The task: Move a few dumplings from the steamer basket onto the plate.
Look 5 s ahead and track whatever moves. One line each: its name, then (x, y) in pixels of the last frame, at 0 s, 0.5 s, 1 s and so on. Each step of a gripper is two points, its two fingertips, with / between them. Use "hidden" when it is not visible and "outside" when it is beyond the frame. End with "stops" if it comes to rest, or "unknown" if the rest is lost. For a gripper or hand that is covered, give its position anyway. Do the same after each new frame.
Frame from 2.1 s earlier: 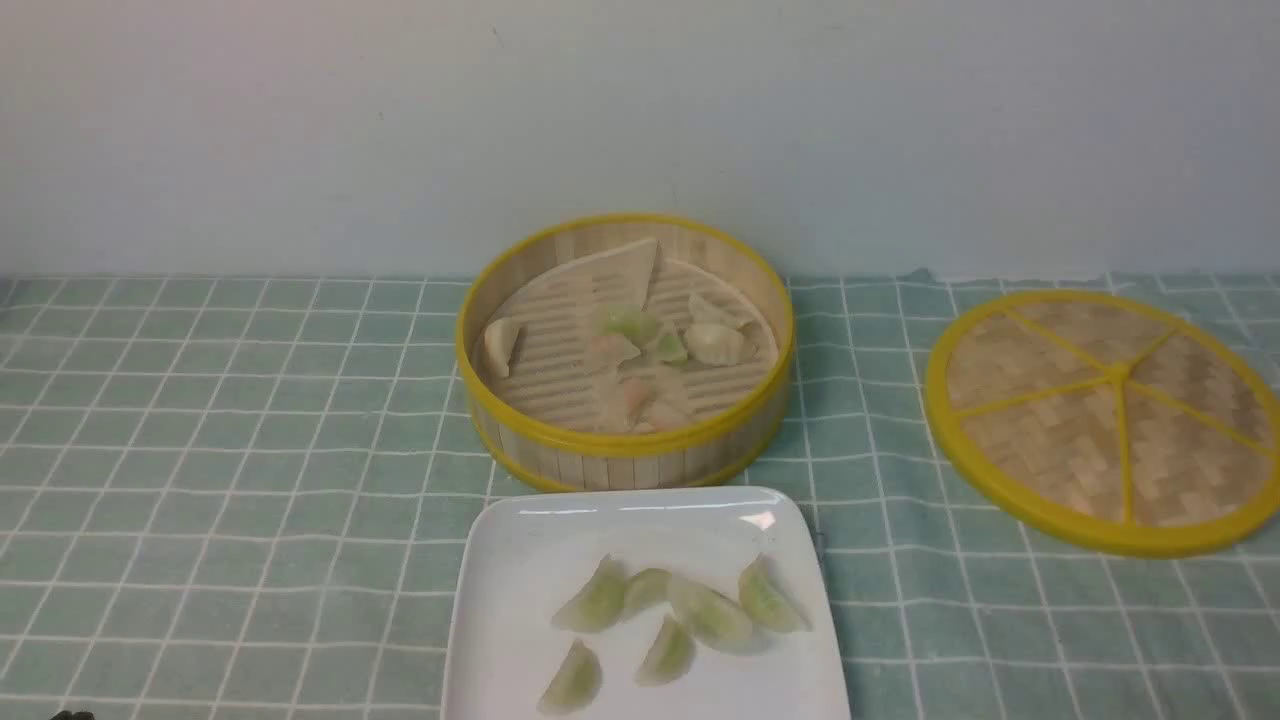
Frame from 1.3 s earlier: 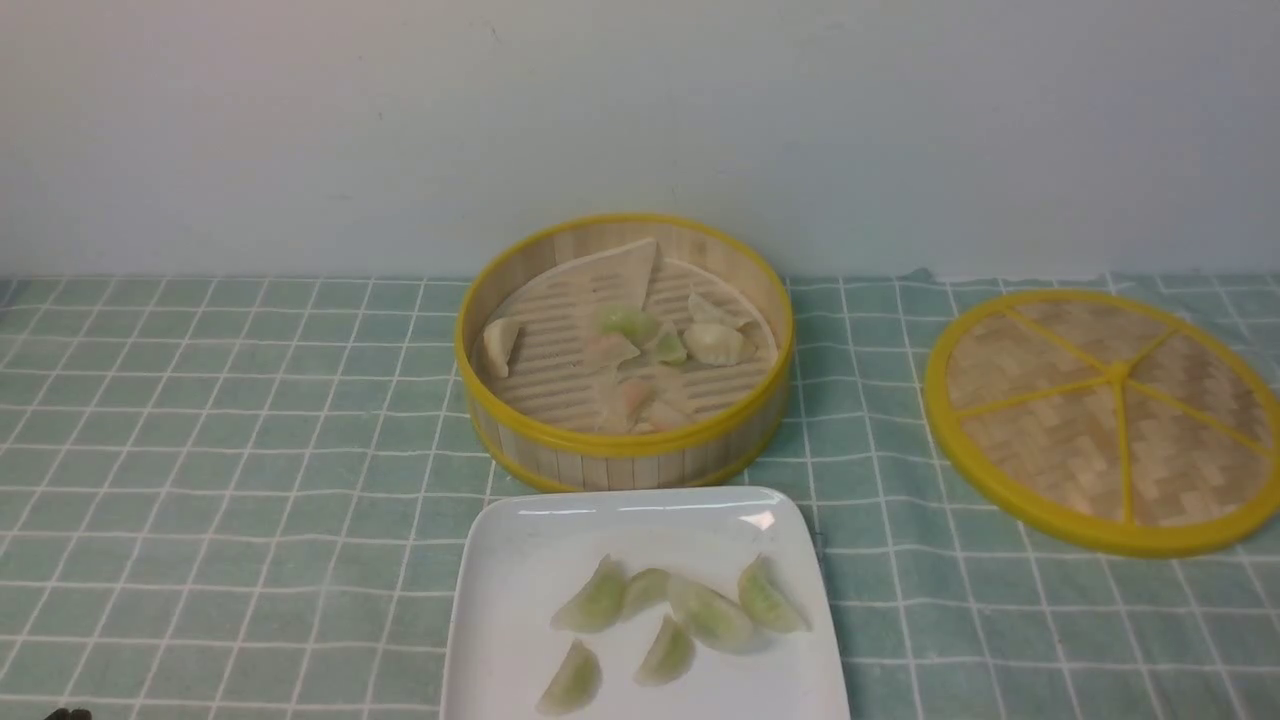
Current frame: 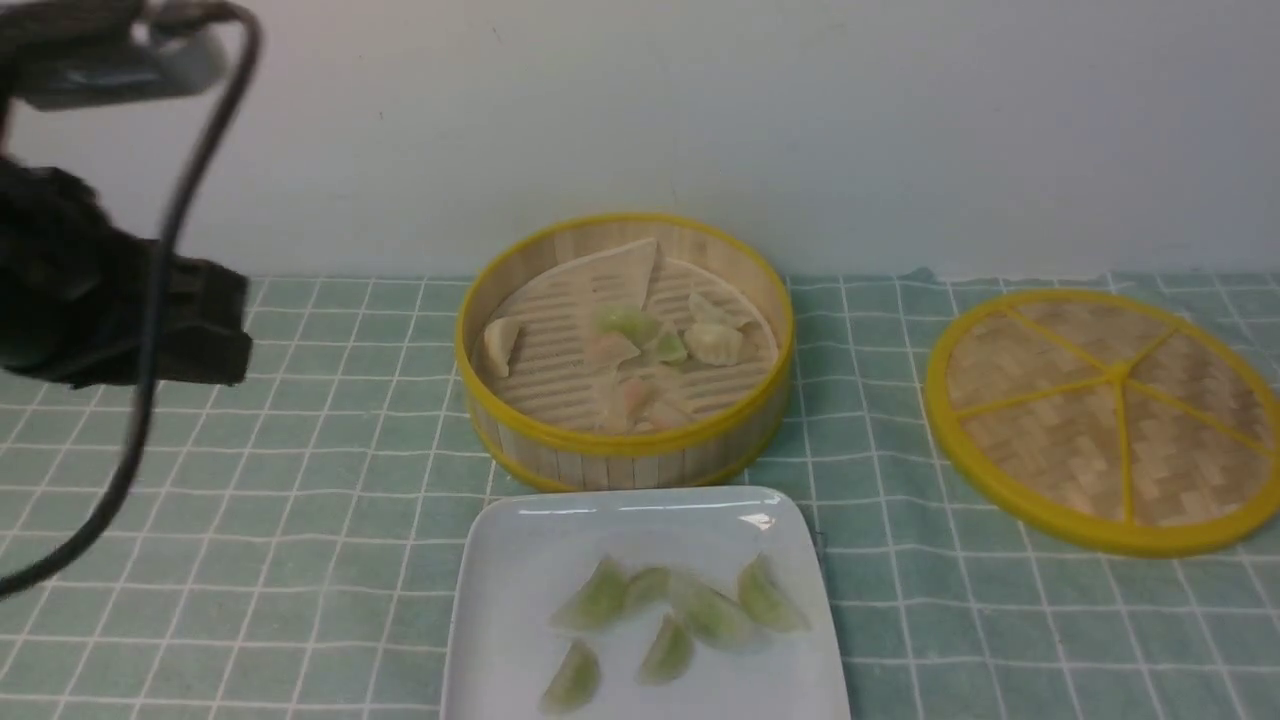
white dumpling: (502, 346) (502, 346) (496, 347) (494, 352) (491, 370) (485, 400) (500, 548) (516, 656) stops
robot's left gripper: (238, 361)/(238, 361) (440, 319)/(440, 319) (494, 305)/(517, 316) (497, 320)/(534, 343) (534, 325)/(556, 339) (499, 221)/(529, 236) (522, 566)/(549, 580) (505, 562)/(570, 595) (368, 520)/(368, 520) (111, 651)/(111, 651) (13, 667)/(13, 667)
robot's right gripper: outside outside outside outside outside outside outside (1221, 474)/(1221, 474) (829, 385)/(830, 385) (591, 363)/(647, 349) (602, 404)/(664, 389)

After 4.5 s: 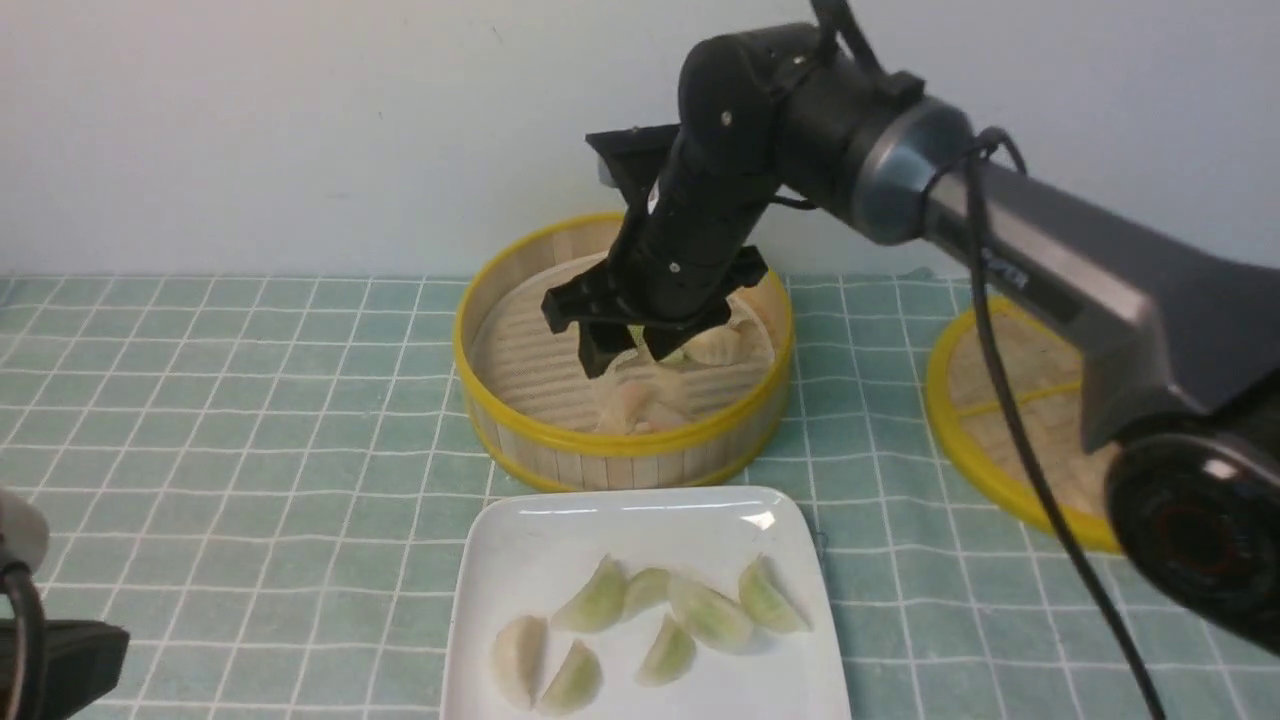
pink dumpling: (628, 404) hidden hidden hidden hidden hidden (660, 546) stops
robot's left gripper: (111, 651)/(111, 651) (13, 667)/(13, 667) (0, 658)/(0, 658) outside outside (3, 640)/(3, 640) (50, 606)/(50, 606) (75, 555)/(75, 555) outside outside (47, 659)/(47, 659)
robot's right gripper: (591, 363)/(647, 349) (602, 404)/(664, 389) (600, 320)/(624, 315) (585, 483)/(612, 470) (651, 539)/(705, 500) (808, 200)/(810, 199) outside outside outside stops

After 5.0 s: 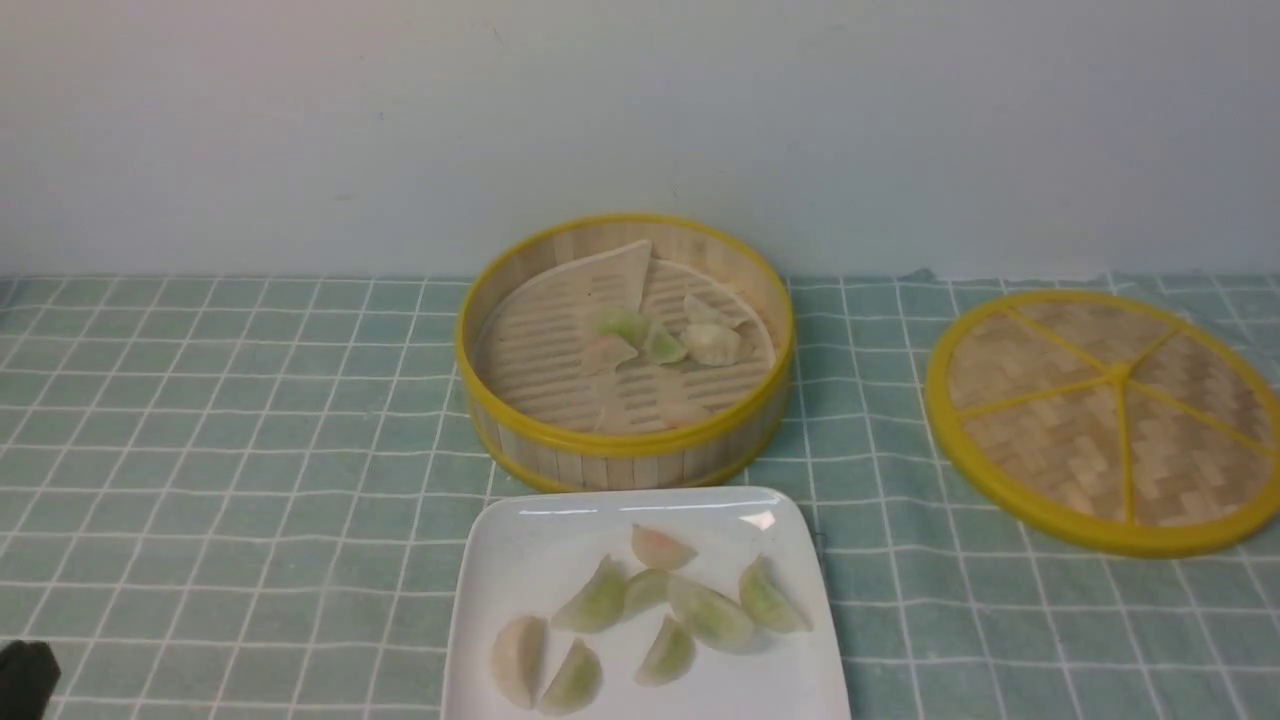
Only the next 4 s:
robot's left gripper: (47, 659)/(47, 659) outside stops

